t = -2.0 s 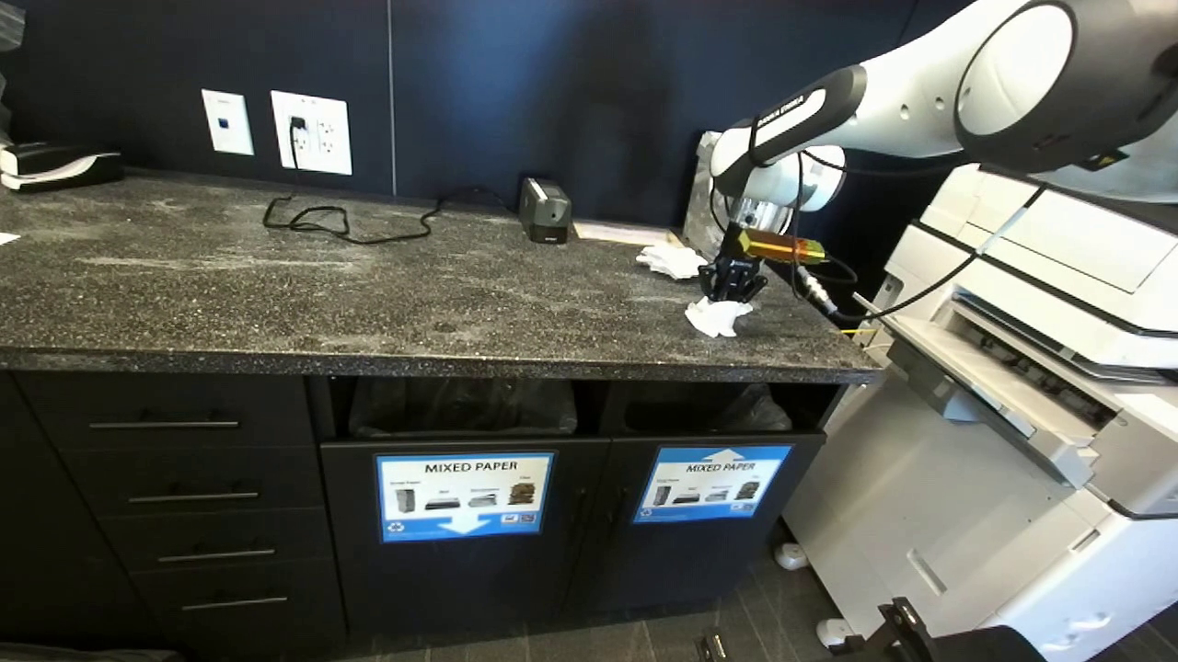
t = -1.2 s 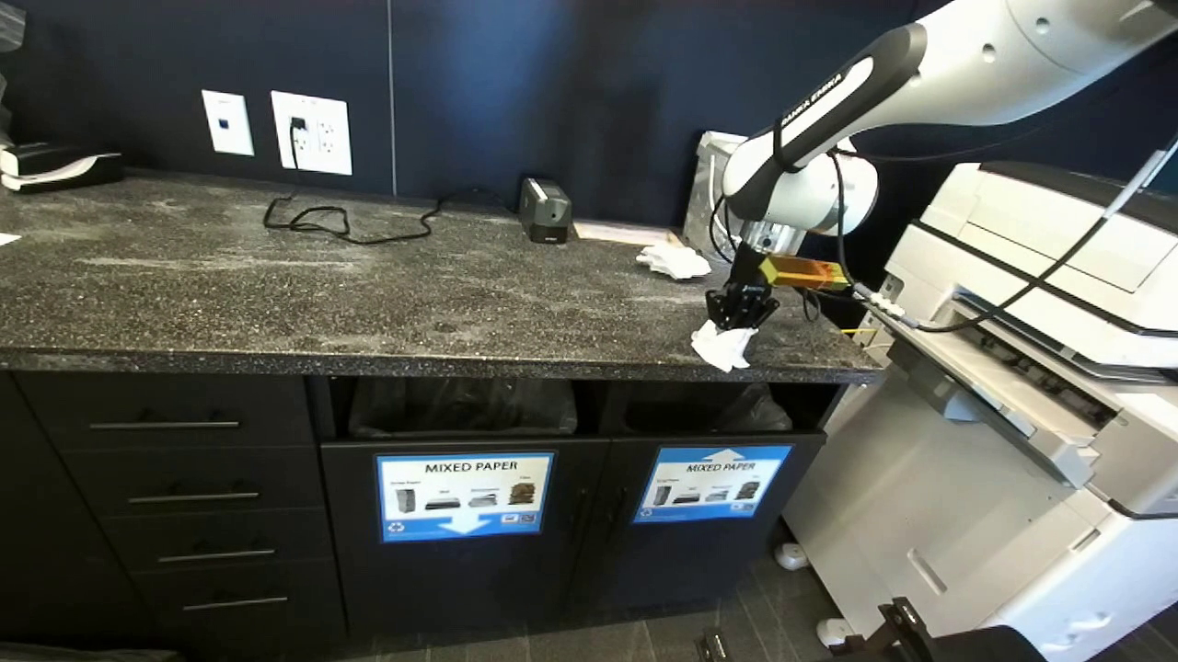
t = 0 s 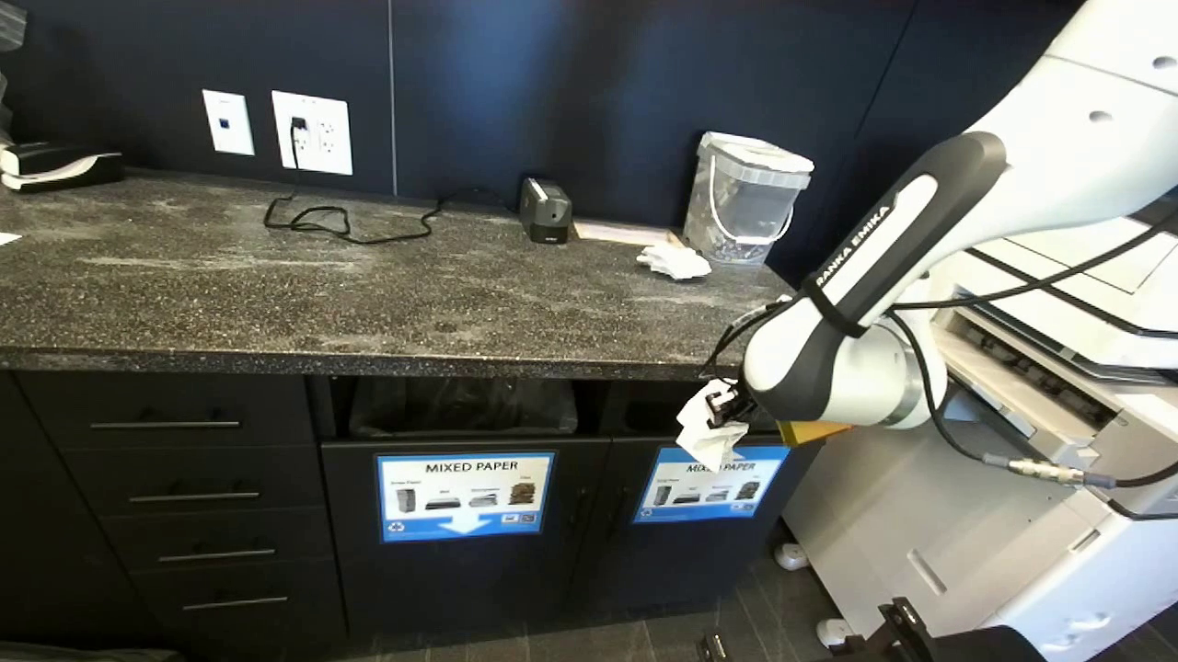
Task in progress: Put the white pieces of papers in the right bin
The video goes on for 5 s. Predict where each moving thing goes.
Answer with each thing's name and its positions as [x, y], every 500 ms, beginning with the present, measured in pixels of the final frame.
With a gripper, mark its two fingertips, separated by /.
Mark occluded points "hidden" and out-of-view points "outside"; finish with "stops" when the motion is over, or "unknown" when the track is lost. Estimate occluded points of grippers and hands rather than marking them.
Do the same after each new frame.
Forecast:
crumpled white paper: [710, 427] [712, 425] [707, 421] [701, 412] [693, 407] [687, 406] [682, 408] hidden hidden hidden hidden
gripper: [719, 423]/[710, 425] [720, 434]/[712, 436] [711, 419]/[703, 422] [703, 412]/[695, 414] [697, 403]/[689, 404] [692, 403]/[684, 405] [704, 403]/[676, 408] [720, 408]/[681, 414] [714, 406]/[675, 413] [722, 422]/[682, 427] [740, 417]/[699, 423]

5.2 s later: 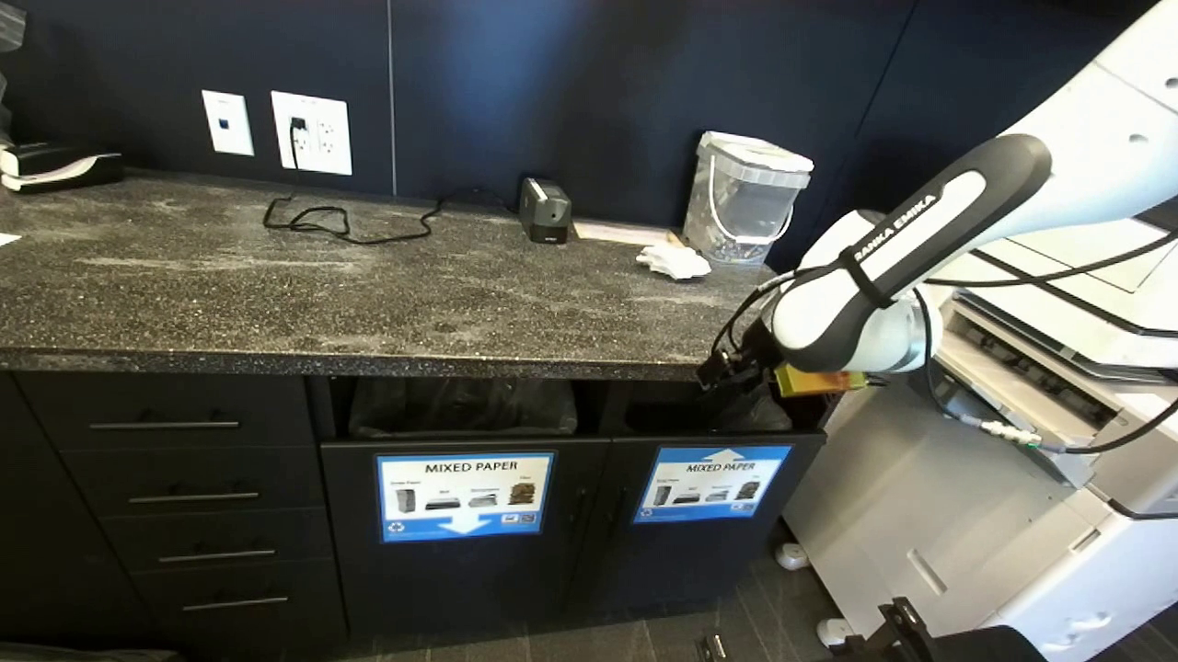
gripper: [741, 390]/[701, 395] [752, 330]/[713, 325] [741, 283]/[699, 270] [705, 280]/[662, 260] [701, 268]/[664, 241] [695, 271]/[667, 242] [688, 270]/[666, 240] [679, 282]/[659, 252] [680, 287]/[662, 262] [679, 283]/[672, 275] [680, 284]/[675, 280]

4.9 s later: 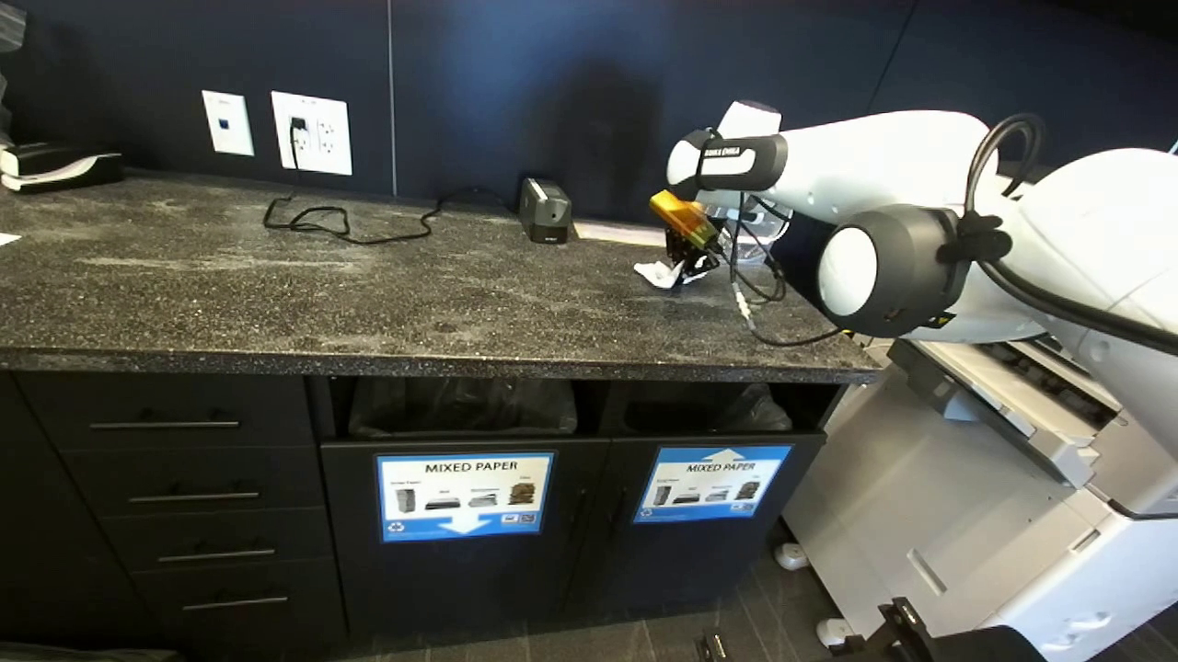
crumpled white paper: [672, 272] [671, 276] [672, 280] [677, 285] [683, 290] [684, 290] [688, 299] [697, 320] [712, 357] [732, 410] [738, 444]
gripper: [680, 283]/[676, 279] [677, 285]/[672, 283] [679, 290]/[674, 288] [689, 296]/[683, 295] [693, 304]/[688, 304] [690, 299]/[686, 300] [689, 301]/[685, 303] [701, 324]/[697, 325] [713, 353]/[708, 355] [730, 401]/[725, 403] [763, 488]/[757, 491]

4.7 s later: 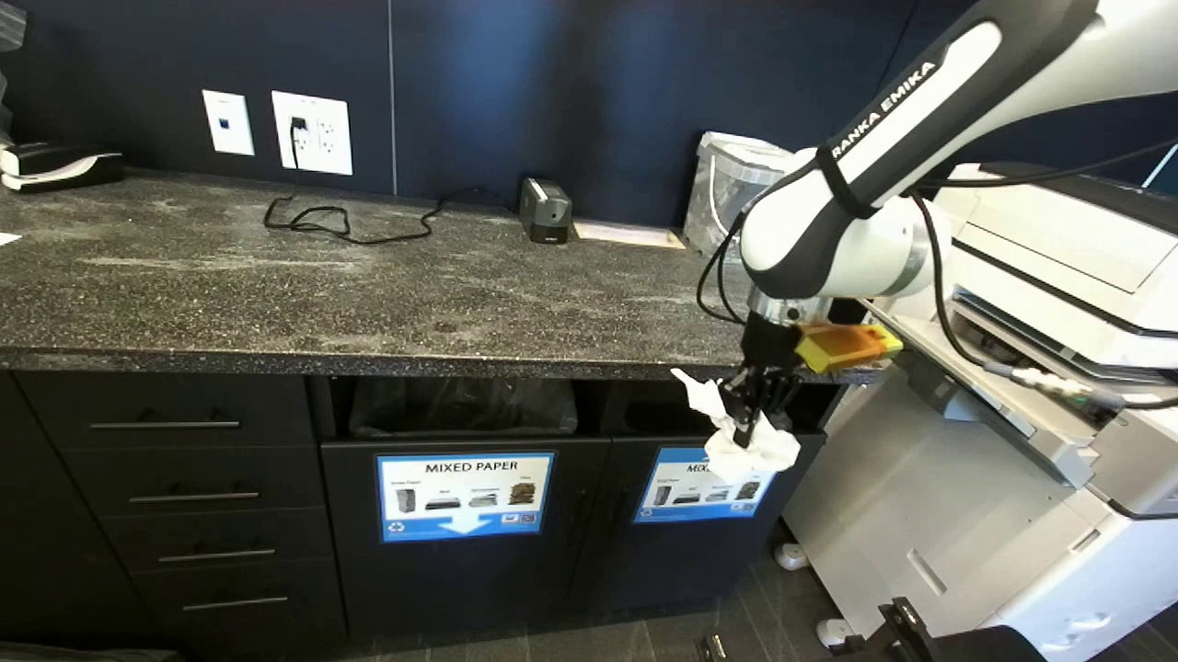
crumpled white paper: [742, 434] [735, 452] [728, 470] [724, 458] [720, 441] [720, 426] [722, 417] [708, 414] [702, 412] stops
gripper: [748, 439]/[742, 441] [755, 490]/[748, 493] [733, 476]/[727, 478] [719, 451]/[713, 453] [718, 440]/[712, 442] [727, 415]/[721, 415] [732, 405]/[726, 405] [715, 409]/[709, 410] [708, 403]/[703, 403] [704, 403]/[697, 404] [714, 405]/[685, 406]

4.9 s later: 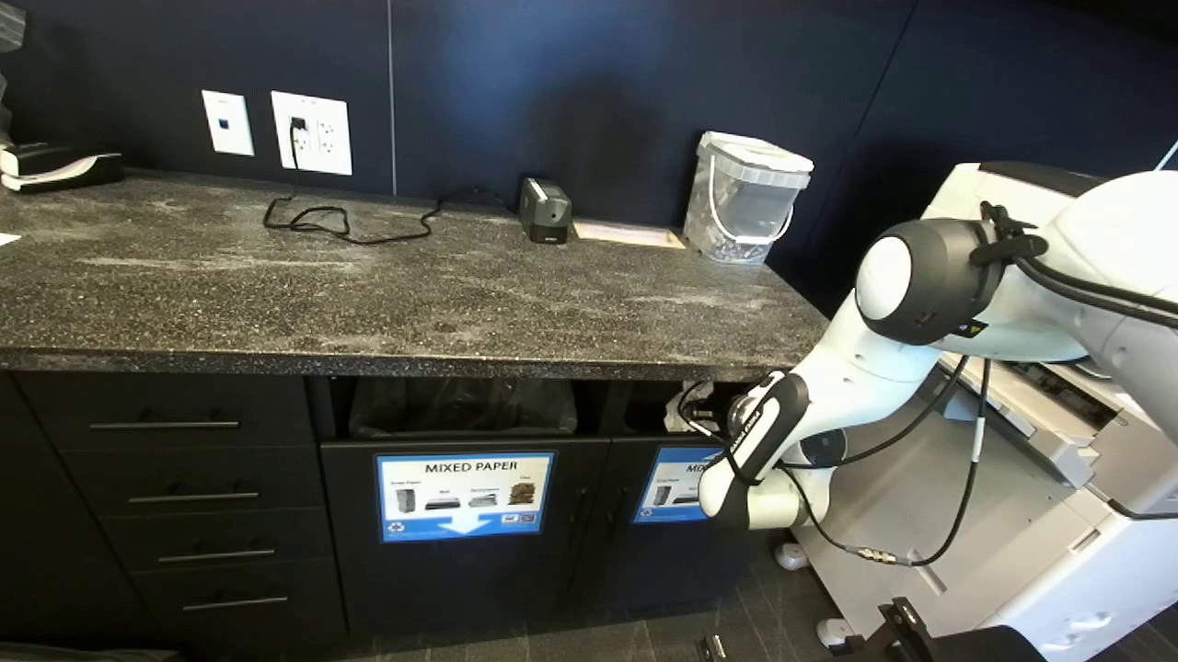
gripper: [713, 405]/[689, 405] [726, 409]/[687, 408] [732, 411]/[691, 408] [720, 405]/[682, 406] [733, 390]/[694, 390] [734, 403]/[695, 403] [740, 411]/[700, 414] [754, 429]/[714, 437] [783, 428]/[742, 445] [772, 421]/[730, 441] [815, 379]/[771, 399]

